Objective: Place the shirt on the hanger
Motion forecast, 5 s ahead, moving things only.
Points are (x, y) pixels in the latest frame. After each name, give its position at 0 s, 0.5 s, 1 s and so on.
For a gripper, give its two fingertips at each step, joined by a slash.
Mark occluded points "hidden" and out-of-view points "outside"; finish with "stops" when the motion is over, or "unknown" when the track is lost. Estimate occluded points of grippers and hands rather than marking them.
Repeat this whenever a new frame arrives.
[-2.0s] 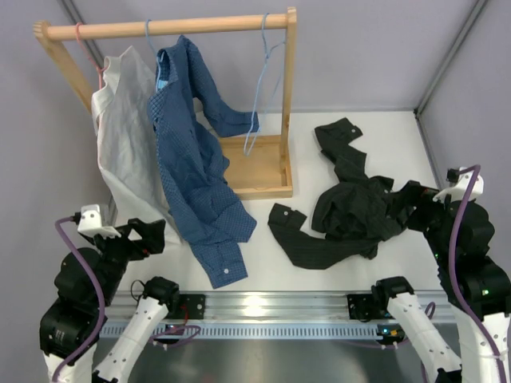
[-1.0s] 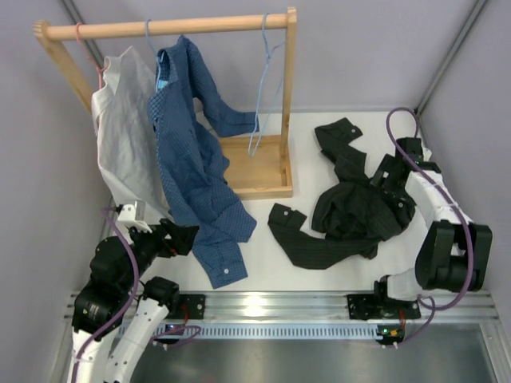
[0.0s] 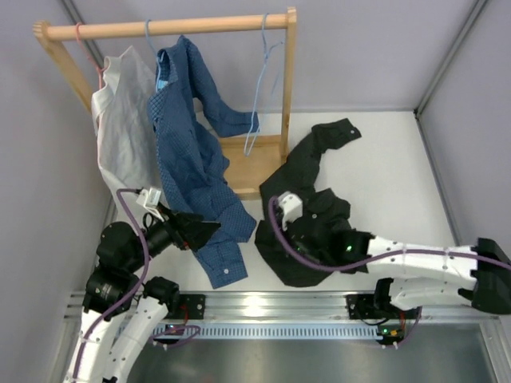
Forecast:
black pinstriped shirt: (304, 214) (302, 216) (301, 217) (302, 217) (305, 218) (307, 219) (308, 217) (311, 215) (300, 251) stops
robot's left gripper: (203, 215)/(219, 222) (186, 213)/(206, 215) (186, 213)/(207, 216) (193, 214)/(214, 217) (232, 206)/(250, 211) (269, 209)/(291, 217) (283, 194)/(283, 194) (267, 153)/(267, 153) (264, 222)/(264, 222) (265, 211)/(265, 211) (263, 215)/(263, 215)
robot's right gripper: (276, 235)/(277, 234) (278, 228)/(304, 215) (300, 189)/(324, 189) (313, 201)/(314, 201) (330, 208)/(331, 207) (324, 213)/(326, 211) (324, 195)/(325, 194) (346, 174)/(347, 173) (325, 224)/(329, 221) (308, 214)/(324, 193) (287, 216)/(288, 213)

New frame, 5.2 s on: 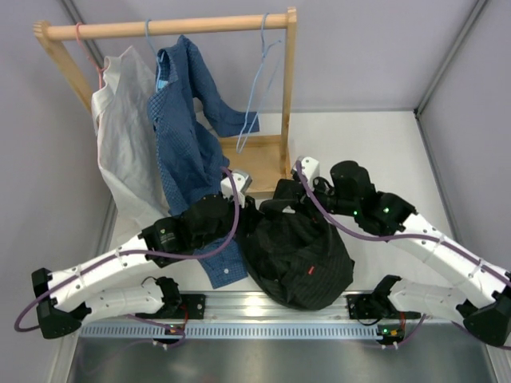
light blue wire hanger: (259, 85) (260, 85) (261, 85) (261, 85) (262, 85) (265, 85) (264, 84) (262, 82) (263, 84) (292, 127) (333, 199)
robot's left gripper: (252, 209)/(263, 214) (261, 213)/(276, 220) (275, 219)/(275, 219) (255, 223)/(255, 223) (251, 227)/(251, 227) (251, 229)/(251, 229) (252, 231)/(252, 231) (253, 231)/(253, 231) (251, 231)/(251, 231) (257, 220)/(257, 220) (261, 197)/(261, 197)
robot's right gripper: (291, 206)/(292, 206) (301, 189)/(302, 189) (302, 190)/(303, 190) (278, 178)/(307, 163) (236, 113)/(270, 105) (258, 110)/(268, 108) (267, 112)/(268, 112) (270, 109)/(270, 108) (267, 98)/(268, 98) (308, 141)/(308, 140) (348, 226)/(348, 225)

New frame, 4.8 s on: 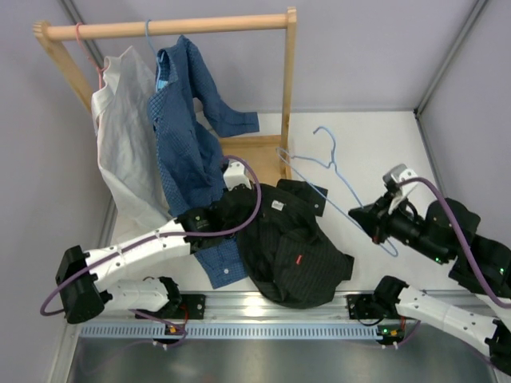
black pinstriped shirt: (290, 246) (290, 244) (293, 242) (296, 232) (294, 227) (287, 236) (289, 218) (288, 216) (284, 216) (288, 209) (290, 211)
light blue wire hanger: (335, 188) (328, 217) (327, 219) (335, 204) (331, 203) (312, 210) (325, 186) (319, 186) (306, 188) (316, 182) (321, 186)
robot's left gripper: (260, 199)/(260, 199) (263, 192)/(263, 192) (280, 195)/(280, 195) (309, 191)/(309, 191) (314, 184)/(314, 184) (300, 203)/(300, 203) (288, 176)/(288, 176) (300, 161)/(300, 161) (306, 180)/(306, 180) (314, 173)/(324, 194) (295, 128)/(312, 160)
robot's right gripper: (349, 211)/(349, 210) (343, 239)/(343, 238) (336, 244)/(337, 243) (353, 211)/(353, 210) (345, 222)/(345, 221) (318, 230)/(318, 230) (334, 199)/(335, 198) (323, 212)/(324, 212) (313, 208)/(313, 207) (323, 202)/(323, 202) (330, 206)/(331, 206)

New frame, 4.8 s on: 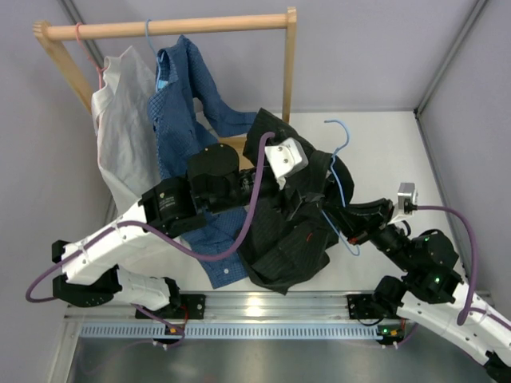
black pinstriped shirt: (290, 207) (290, 215) (283, 224) (277, 232) (273, 231) (263, 225) (264, 230) (268, 229) (271, 227) (272, 226) (277, 223)
light blue wire hanger: (320, 180) (323, 192) (312, 207) (299, 218) (289, 203) (275, 183) (275, 185) (271, 189) (266, 192) (261, 195) (273, 189)
robot's left gripper: (306, 161)/(322, 194) (299, 119)/(305, 152) (312, 174)/(303, 198) (302, 212)/(301, 213) (297, 206)/(297, 207) (272, 169)/(272, 170) (274, 173)/(275, 174) (271, 175)/(272, 175) (257, 184)/(258, 185) (259, 189)/(260, 190) (268, 167)/(268, 167)
robot's right gripper: (325, 203)/(325, 203) (331, 214)/(331, 214) (326, 230)/(326, 229) (314, 239)/(314, 238) (323, 235)/(333, 204) (341, 207)/(353, 204) (303, 207)/(310, 209) (321, 196)/(322, 196) (338, 176)/(339, 176) (332, 160)/(333, 160) (320, 191)/(321, 191)

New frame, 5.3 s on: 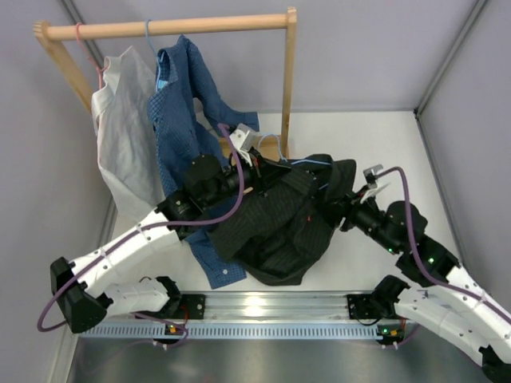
black pinstriped shirt: (283, 219) (291, 234) (302, 253) (302, 254) (308, 248) (310, 244) (306, 236) (308, 232) (308, 239) (307, 248) (307, 251)
light blue wire hanger: (284, 180) (296, 207) (311, 237) (315, 237) (329, 231) (337, 224) (345, 216) (340, 210) (337, 215) (335, 224) (337, 229)
robot's left gripper: (289, 168)/(290, 168) (314, 196)/(314, 197) (326, 227)/(325, 228) (322, 202)/(325, 232) (239, 180)/(266, 194) (255, 195)/(255, 195) (236, 183)/(236, 183) (220, 186)/(247, 182) (289, 153)/(301, 188) (318, 206)/(312, 232) (314, 224)/(314, 225)
robot's right gripper: (317, 203)/(326, 200) (339, 210)/(356, 191) (310, 205)/(312, 200) (316, 196)/(317, 196) (339, 187)/(340, 186) (347, 185)/(348, 185) (375, 190)/(375, 190) (357, 175)/(357, 175) (339, 174)/(339, 174) (335, 195)/(335, 194) (334, 201)/(334, 200)

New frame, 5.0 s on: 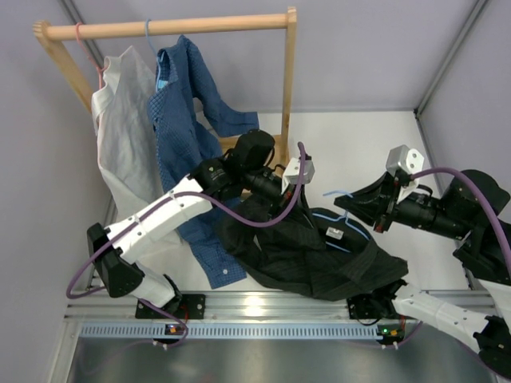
black pinstriped shirt: (307, 251) (301, 253) (299, 256) (302, 254) (307, 230) (306, 175) (292, 161) (278, 184) (270, 177) (270, 174) (270, 172)
light blue wire hanger: (337, 230) (327, 233) (316, 240) (322, 232) (329, 192) (327, 111) (304, 86) (277, 107) (268, 83) (264, 82) (261, 81)
robot's left gripper: (314, 225)/(313, 226) (302, 229)/(302, 230) (290, 235)/(289, 236) (289, 235)/(288, 236) (278, 175)/(288, 208) (224, 200)/(242, 227) (202, 199)/(225, 224) (185, 191)/(211, 211) (185, 197)/(211, 215) (186, 197)/(211, 216) (168, 196)/(197, 208)
robot's right gripper: (334, 200)/(334, 200) (348, 230)/(360, 202) (354, 263)/(359, 234) (332, 251)/(332, 250) (351, 219)/(351, 218) (346, 122)/(347, 122) (316, 105)/(317, 104) (276, 133)/(277, 133) (260, 92)/(261, 92) (257, 88)/(258, 88) (241, 120)/(279, 113)

